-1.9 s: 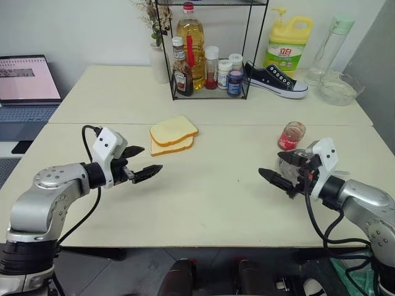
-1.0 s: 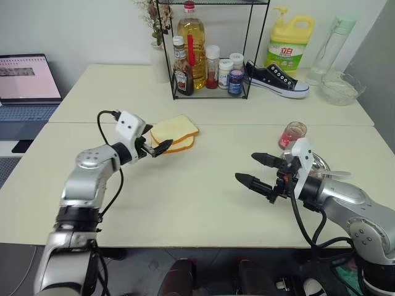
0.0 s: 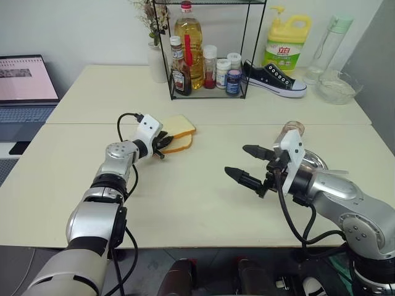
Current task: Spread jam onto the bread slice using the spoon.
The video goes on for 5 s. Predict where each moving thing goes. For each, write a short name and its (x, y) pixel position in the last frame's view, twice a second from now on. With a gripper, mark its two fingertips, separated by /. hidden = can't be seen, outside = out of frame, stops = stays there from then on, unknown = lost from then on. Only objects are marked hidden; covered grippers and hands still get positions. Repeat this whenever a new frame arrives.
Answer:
white bread slice: (172, 129) (195, 148) (206, 191) (206, 189) (205, 186) (201, 186) stops
metal spoon: (319, 171) (319, 171) (319, 171) (319, 171) (319, 171) (319, 171) (319, 171) (319, 171) (319, 170) (317, 156) (315, 125)
left gripper: (168, 133)/(173, 137) (187, 151)/(189, 154) (197, 200)/(197, 204) (198, 195)/(199, 202) (187, 166)/(193, 192) (230, 134)/(236, 163) (242, 138)/(246, 167) (241, 139)/(245, 168) (242, 137)/(246, 167) (241, 133)/(247, 163) (237, 124)/(246, 151)
right gripper: (243, 147)/(224, 168) (253, 149)/(235, 171) (254, 156)/(238, 179) (251, 163)/(235, 187) (274, 165)/(256, 183) (325, 181)/(298, 181) (328, 169)/(323, 170) (333, 156)/(330, 162) (331, 156)/(328, 161) (330, 142)/(327, 146) (328, 102)/(325, 105)

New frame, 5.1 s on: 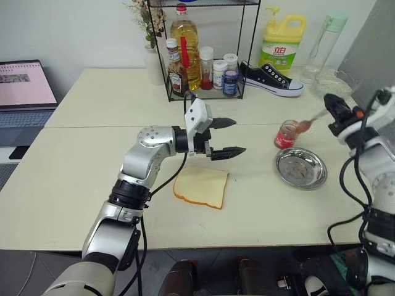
metal spoon: (314, 119) (303, 117) (296, 123) (292, 125) (301, 118) (310, 110) (294, 105) (226, 133) (195, 162) (192, 165) (190, 165)
left gripper: (236, 122)/(246, 149) (239, 118)/(249, 145) (239, 119)/(250, 146) (239, 118)/(250, 146) (238, 118)/(248, 146) (237, 117)/(247, 145) (220, 130)/(229, 158) (173, 173)/(184, 201) (150, 196)/(166, 221) (147, 194)/(164, 219) (148, 189)/(165, 215)
right gripper: (328, 94)/(325, 97) (310, 93)/(307, 96) (298, 103)/(295, 106) (293, 107)/(290, 110) (310, 100)/(306, 103) (327, 93)/(323, 95) (312, 84)/(309, 87) (227, 107)/(225, 110) (184, 142)/(182, 145) (175, 148)/(174, 151) (172, 149)/(171, 153)

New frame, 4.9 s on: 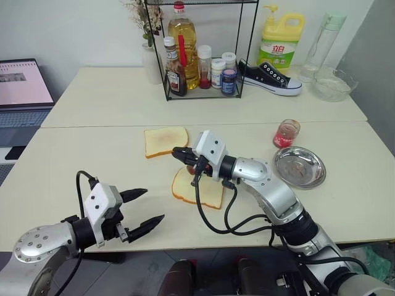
white bread slice: (201, 186) (201, 186) (201, 186) (201, 186) (200, 186) (201, 186) (203, 186) (205, 186) (206, 186) (208, 186) (209, 186)
metal spoon: (191, 165) (187, 166) (197, 169) (205, 171) (199, 174) (199, 174) (207, 169) (215, 164) (206, 170) (218, 173) (257, 168)
left gripper: (148, 190)/(165, 215) (149, 187)/(165, 212) (150, 184)/(166, 209) (151, 182)/(167, 206) (152, 181)/(168, 206) (153, 179)/(168, 204) (155, 177)/(170, 202) (156, 175)/(171, 199) (158, 175)/(172, 199) (160, 174)/(174, 199) (188, 167)/(197, 196)
right gripper: (173, 149)/(172, 152) (169, 150)/(167, 154) (182, 153)/(180, 156) (193, 154)/(191, 157) (193, 152)/(191, 154) (196, 151)/(195, 153) (206, 146)/(204, 148) (215, 141)/(214, 143) (206, 148)/(204, 150) (217, 152)/(216, 154) (262, 146)/(260, 149)

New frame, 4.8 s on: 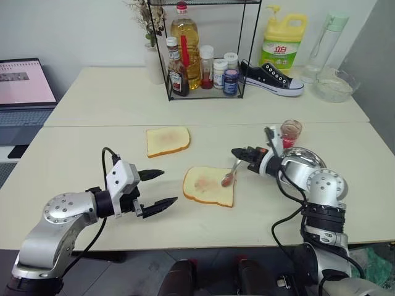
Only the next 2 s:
metal spoon: (233, 171) (294, 162) (319, 160) (320, 163) (320, 164)
left gripper: (164, 171)/(178, 197) (225, 160)/(227, 193) (249, 156)/(247, 191) (249, 156)/(247, 189) (241, 156)/(240, 187)
right gripper: (233, 149)/(231, 151) (305, 142)/(303, 145) (338, 140)/(337, 147) (346, 141)/(347, 154) (359, 137)/(362, 149)

